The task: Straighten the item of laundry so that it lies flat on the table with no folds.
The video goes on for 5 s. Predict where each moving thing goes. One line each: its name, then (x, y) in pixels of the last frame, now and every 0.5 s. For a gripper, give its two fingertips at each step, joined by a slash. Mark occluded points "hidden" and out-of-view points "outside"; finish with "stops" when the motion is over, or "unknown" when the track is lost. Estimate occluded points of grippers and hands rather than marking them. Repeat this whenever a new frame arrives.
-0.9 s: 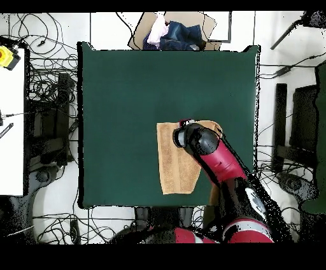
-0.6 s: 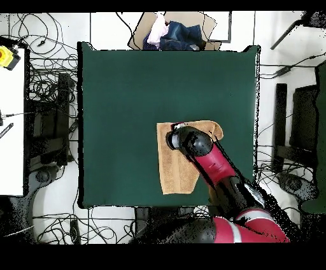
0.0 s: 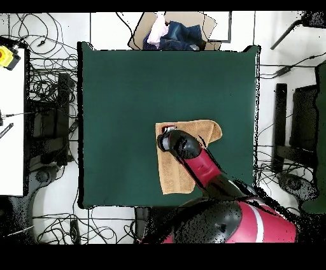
gripper: (163, 131)/(164, 140) (162, 131)/(163, 140) (160, 132)/(162, 140) (161, 132)/(163, 140) (162, 133)/(163, 138) (163, 135)/(163, 135) (163, 135)/(163, 135) (163, 135)/(163, 135) (163, 135)/(163, 135) (163, 134)/(163, 134) (163, 131)/(163, 131)

